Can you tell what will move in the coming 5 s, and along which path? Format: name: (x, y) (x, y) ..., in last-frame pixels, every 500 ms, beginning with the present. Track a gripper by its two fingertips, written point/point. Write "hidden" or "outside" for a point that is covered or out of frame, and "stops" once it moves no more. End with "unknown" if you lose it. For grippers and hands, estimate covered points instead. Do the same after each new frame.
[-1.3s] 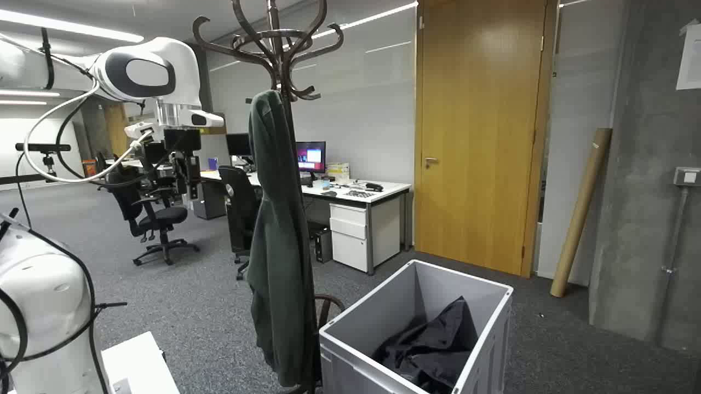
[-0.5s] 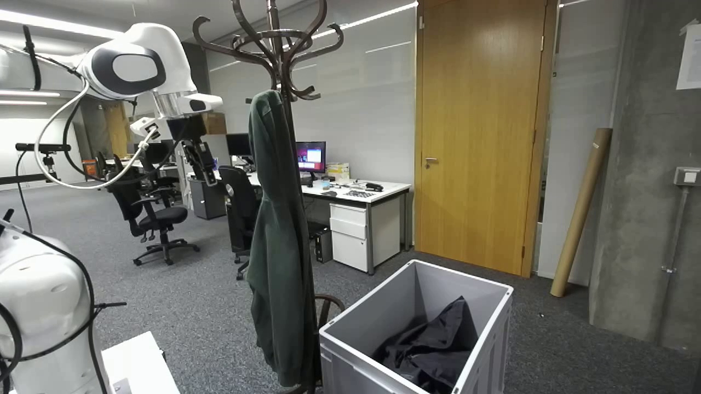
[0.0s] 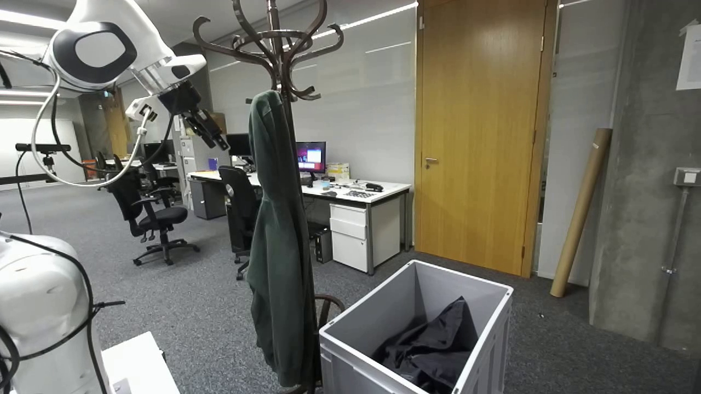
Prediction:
gripper: (228, 150)/(216, 147) (229, 146)/(217, 142) (241, 123)/(226, 124) (253, 94)/(235, 100) (262, 85)/(243, 90) (269, 72)/(248, 79) (269, 56)/(247, 64) (263, 45)/(239, 53) (261, 33)/(234, 42) (256, 25)/(229, 33) (260, 23)/(235, 33)

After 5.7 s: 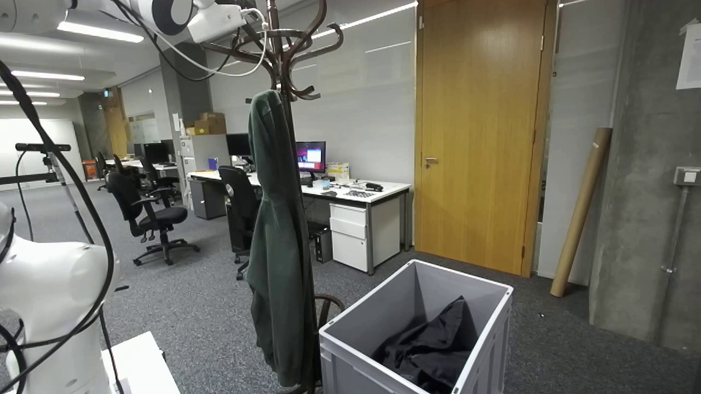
dark green hoodie: (280, 241) (278, 241) (274, 241) (270, 241) (267, 238) stops
gripper: (257, 17)/(231, 28) (251, 20)/(224, 29) (239, 21)/(212, 29) (221, 26)/(195, 33) (229, 30)/(205, 41) (225, 31)/(205, 45) (215, 27)/(198, 42) (215, 19)/(199, 37) (213, 17)/(199, 36) (206, 39)/(190, 54) (199, 72)/(183, 83)

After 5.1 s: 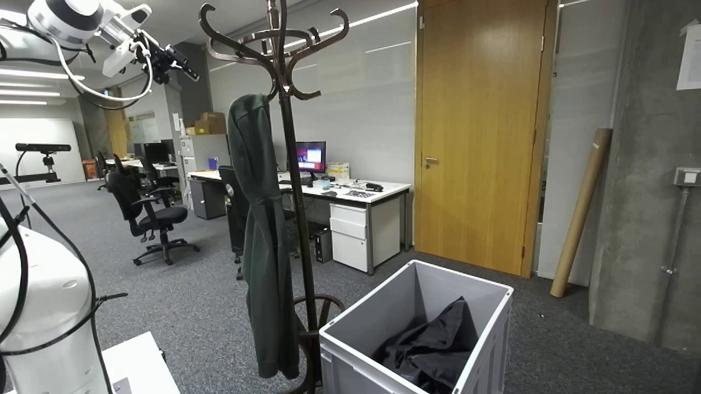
gripper: (199, 79)/(183, 89) (197, 96)/(181, 105) (205, 104)/(189, 112) (212, 115)/(195, 122) (207, 118)/(192, 125) (203, 128)/(191, 135) (218, 125)/(207, 131) (248, 112)/(237, 117) (258, 114)/(244, 117) (237, 116)/(222, 120) (248, 114)/(234, 117)

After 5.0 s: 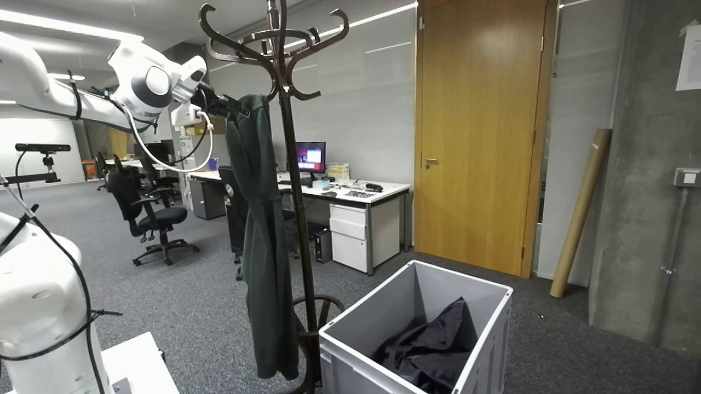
dark green hoodie: (265, 236) (265, 236) (265, 236) (265, 236) (261, 235) (246, 236) (229, 242) (215, 250) (242, 256) (262, 261) (259, 266)
gripper: (248, 114)/(234, 117) (248, 116)/(233, 119) (249, 122)/(233, 125) (252, 125)/(238, 127) (244, 124)/(239, 125) (226, 116)/(225, 117) (212, 112)/(211, 112) (209, 104)/(208, 105) (227, 106)/(226, 107) (248, 113)/(246, 114) (254, 120)/(253, 120)

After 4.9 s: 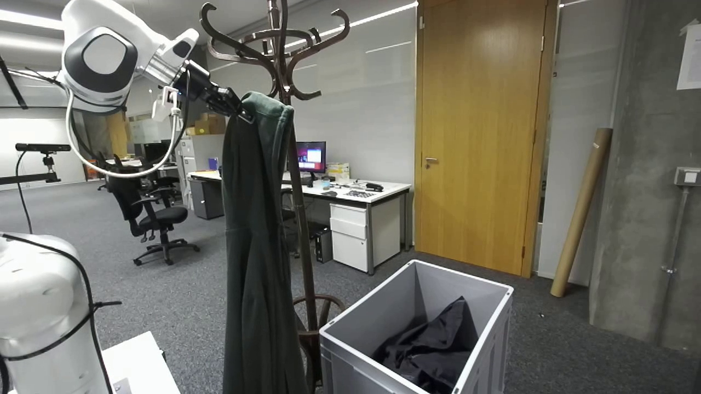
dark green hoodie: (259, 266) (261, 266) (264, 266) (262, 266) (262, 266) (262, 268) (268, 269) (290, 262) (302, 255) (313, 246) (328, 233)
gripper: (254, 120)/(253, 120) (254, 120)/(253, 120) (254, 120)/(253, 120) (254, 120)/(253, 120) (254, 120)/(253, 120) (254, 120)/(253, 120) (261, 128)/(260, 128) (289, 117)/(287, 117) (310, 107)/(308, 108) (330, 94)/(328, 95) (349, 77)/(347, 77)

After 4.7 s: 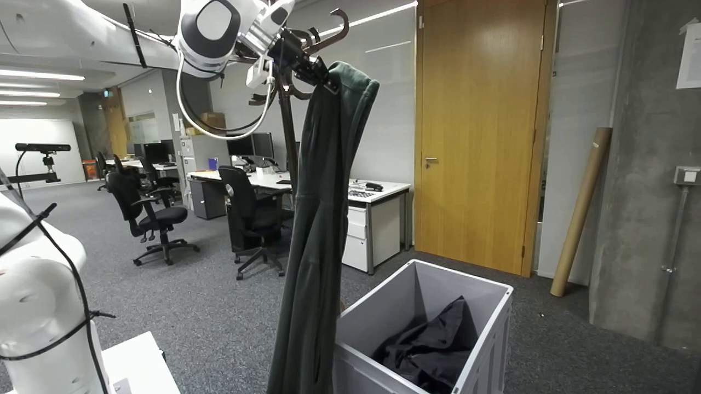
dark green hoodie: (317, 243) (334, 229) (344, 222) (353, 216) (366, 227) (374, 253) (376, 268) (377, 276) (377, 283) (377, 291) (377, 299)
gripper: (338, 91)/(337, 91) (352, 69)/(351, 70) (361, 45)/(360, 45) (373, 29)/(372, 29) (398, 34)/(397, 35) (407, 100)/(406, 100) (409, 125)/(408, 125) (412, 136)/(411, 135) (412, 146)/(410, 145) (415, 158)/(414, 157) (415, 175)/(414, 174)

